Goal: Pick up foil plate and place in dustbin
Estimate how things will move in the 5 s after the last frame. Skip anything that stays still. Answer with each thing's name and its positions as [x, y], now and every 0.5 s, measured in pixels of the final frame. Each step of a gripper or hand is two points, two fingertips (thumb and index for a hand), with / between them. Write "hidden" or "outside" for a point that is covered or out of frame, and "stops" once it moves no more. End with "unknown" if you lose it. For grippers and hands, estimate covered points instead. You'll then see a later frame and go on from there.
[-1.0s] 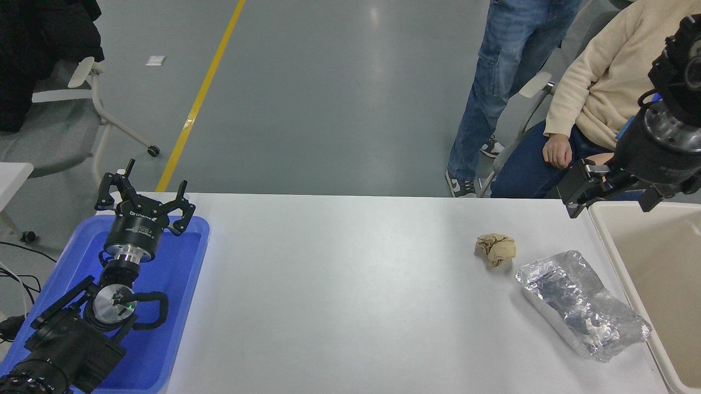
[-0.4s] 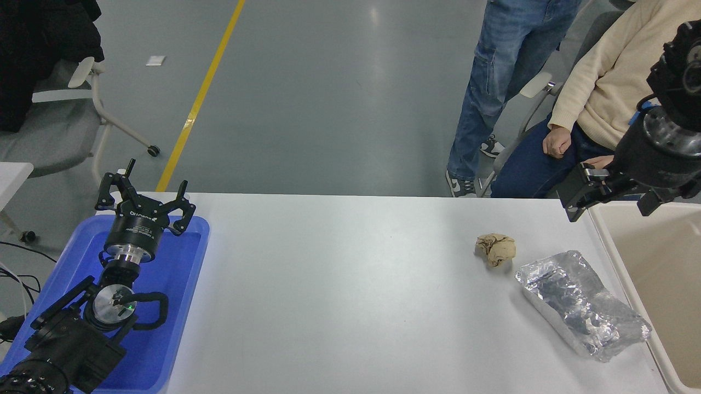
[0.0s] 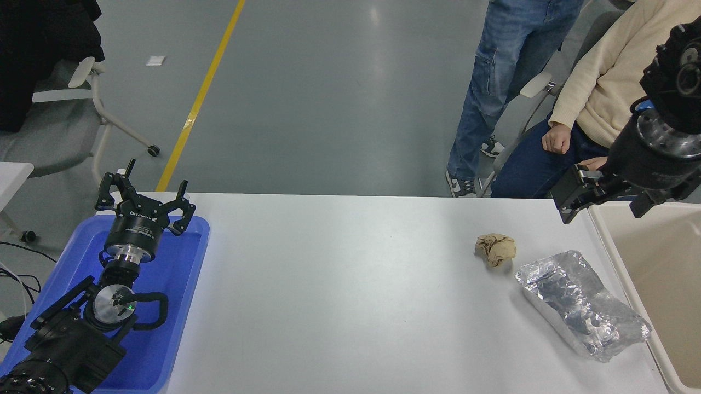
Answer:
crumpled aluminium foil plate: [579, 305] [579, 305] [579, 305] [579, 305] [579, 305] [579, 305] [579, 305] [579, 305] [578, 315] [576, 320] [589, 323]
left hand of seated person: [566, 146]/[560, 152] [520, 131]/[520, 142] [542, 152]/[514, 151] [552, 160]/[523, 153] [555, 160]/[524, 153] [549, 158]/[524, 153] stops
robot's right gripper: [570, 215]/[636, 210] [573, 225]/[639, 222] [575, 262]/[639, 260] [557, 309]/[606, 295] [547, 309]/[591, 300] [573, 287]/[618, 280] [587, 296]/[629, 291] [603, 295]/[625, 292] [602, 319]/[602, 319] [604, 325]/[604, 325] [613, 334]/[613, 334]

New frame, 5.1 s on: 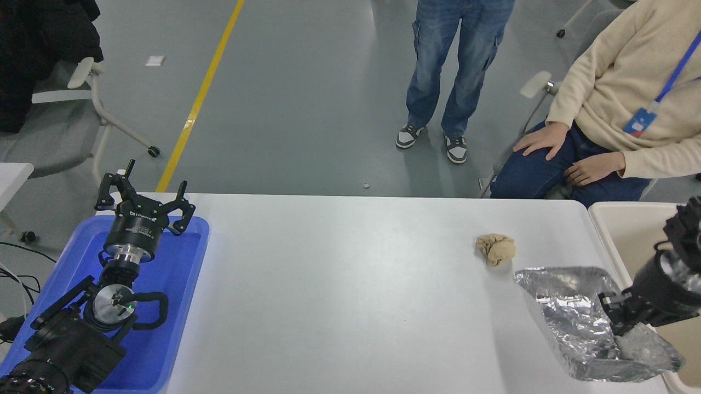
crumpled aluminium foil plate: [592, 324] [610, 220] [629, 182] [679, 181] hidden hidden hidden [691, 292] [665, 336] hidden hidden
yellow-green tennis ball: hidden hidden hidden hidden hidden hidden hidden hidden hidden [459, 57] [490, 1]
hand of standing person: outside outside outside outside outside outside outside outside outside [444, 9]/[446, 14] [483, 3]/[496, 10]
robot's right gripper: [620, 327]/[620, 327] [641, 229]/[641, 229] [668, 186]/[668, 186] outside outside outside outside outside outside outside [649, 269]/outside

